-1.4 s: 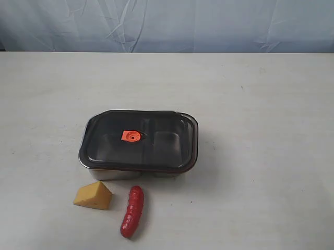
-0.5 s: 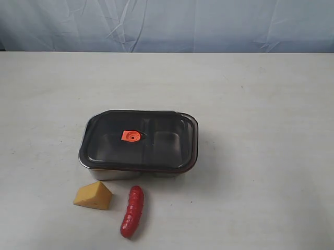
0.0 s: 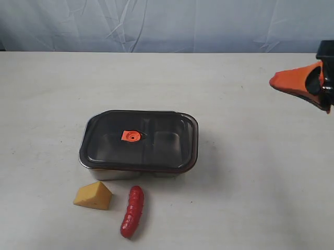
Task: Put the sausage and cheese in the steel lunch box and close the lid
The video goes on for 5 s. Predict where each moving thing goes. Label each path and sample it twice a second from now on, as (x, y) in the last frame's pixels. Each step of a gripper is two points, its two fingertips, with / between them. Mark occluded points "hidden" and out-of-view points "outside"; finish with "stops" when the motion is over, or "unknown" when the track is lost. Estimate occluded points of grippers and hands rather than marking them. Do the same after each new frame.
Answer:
smoky transparent lid with orange valve: (139, 141) (139, 141) (139, 141) (139, 141) (137, 141) (132, 140) (130, 130) (151, 101) (202, 53) (256, 97) (248, 156)
robot's right gripper: (274, 79)/(274, 79) (220, 108)/(226, 124) (188, 119)/(199, 130) (182, 122)/(195, 132) (184, 125)/(190, 130) (182, 122)/(186, 126) (179, 105)/(182, 109) (180, 76)/(182, 80) (223, 3)/(230, 3) (277, 84)/(284, 77) (234, 171)/(238, 160)

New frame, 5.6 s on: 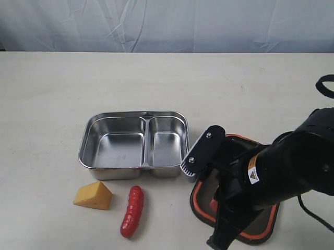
red sausage: (133, 211) (133, 211) (133, 211) (135, 219) (135, 206) (129, 154) (121, 146) (128, 150) (129, 145) stops
yellow cheese wedge: (94, 196) (94, 196) (94, 196) (94, 196) (94, 196) (94, 196) (94, 196) (94, 196) (94, 196) (92, 197) (84, 198)
robot's right gripper: (217, 207)/(217, 207) (131, 214)/(162, 196) (117, 216)/(151, 205) (122, 216)/(140, 212) (112, 196)/(132, 191) (111, 130)/(129, 126) (104, 132)/(128, 124) (108, 165)/(130, 147) (88, 209)/(108, 181) (85, 213)/(105, 187) (70, 225)/(93, 199)

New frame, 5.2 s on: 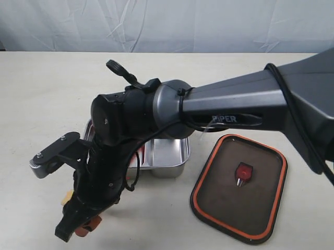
smoky transparent lid with orange valve: (239, 189) (239, 189) (239, 189) (239, 189) (239, 189) (239, 189) (239, 189) (239, 189) (239, 189) (236, 193) (237, 197)
yellow cheese wedge: (79, 198) (82, 201) (85, 204) (81, 185) (108, 135) (162, 115) (162, 142) (162, 153) stops
robot's right gripper: (76, 233)/(97, 205) (74, 212)/(93, 186) (72, 214)/(92, 189) (75, 216)/(90, 198) (110, 118)/(127, 104) (158, 122)/(174, 113) (160, 145)/(186, 129) (231, 116)/(255, 108) (255, 208)/(280, 207) (257, 220)/(282, 219) (276, 231)/(279, 231)

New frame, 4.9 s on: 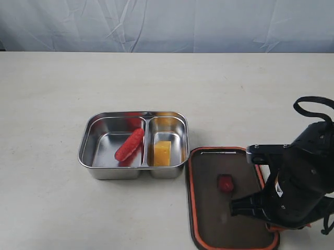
smoky transparent lid with orange valve: (231, 200) (259, 187) (260, 119) (240, 91) (225, 84) (194, 72) (176, 74) (176, 67) (171, 42) (147, 32) (129, 34)
robot's left gripper: outside outside outside outside outside (44, 87)/(45, 87) (106, 65)/(120, 65) (108, 62)/(122, 63) (115, 64)/(125, 65) (117, 64)/(123, 65) (113, 67)/(117, 68)
robot's right gripper: (270, 227)/(274, 227) (302, 220)/(305, 220) (301, 148)/(303, 148) (283, 124)/(286, 124) (269, 116)/(271, 116) (243, 102)/(245, 102) (219, 107)/(221, 106) (230, 101)/(232, 101) (235, 67)/(237, 66) (203, 64)/(204, 64) (196, 67)/(213, 62)

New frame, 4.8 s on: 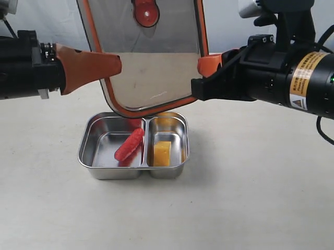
smoky transparent lid with orange valve: (142, 29) (110, 42) (122, 46) (121, 69) (122, 93) (124, 111) (127, 121) (128, 129) (127, 135) (123, 127) (124, 124)
robot's left gripper: (117, 64)/(121, 64) (91, 74)/(97, 77) (81, 63)/(88, 71) (74, 75)/(79, 85) (93, 98)/(96, 107) (93, 109)/(94, 117) (105, 119)/(105, 127) (110, 136)/(109, 151) (111, 133)/(111, 165) (101, 119)/(104, 152) (66, 88)/(83, 104)
robot's right gripper: (202, 64)/(204, 63) (222, 60)/(248, 51) (270, 27)/(301, 21) (288, 39)/(320, 33) (288, 39)/(319, 34) (287, 40)/(319, 34) (288, 41)/(320, 36) (290, 43)/(322, 38) (291, 44)/(323, 39) stops

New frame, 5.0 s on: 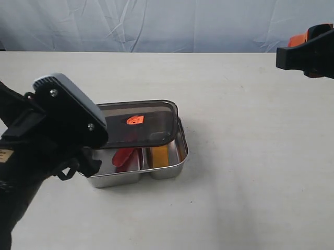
smoky transparent lid with orange valve: (124, 124) (124, 124) (124, 124) (124, 124) (124, 124) (127, 122) (129, 120) stops
robot's left gripper: (66, 88)/(83, 104) (23, 45)/(24, 45) (49, 65)/(49, 65) (84, 94)/(84, 94) (86, 101)/(86, 101) (96, 109)/(96, 109) (103, 112)/(103, 112) (123, 121)/(123, 121) (139, 146)/(140, 146) (140, 139)/(140, 139) (140, 138)/(140, 138)
robot's right gripper: (290, 45)/(322, 41) (296, 40)/(297, 40) (304, 43)/(304, 43) (317, 51)/(317, 51) (320, 53)/(320, 53) (321, 56)/(321, 56) (320, 56)/(320, 56) (320, 56)/(320, 56) (295, 54)/(295, 54) (222, 39)/(222, 39) (169, 55)/(169, 55)

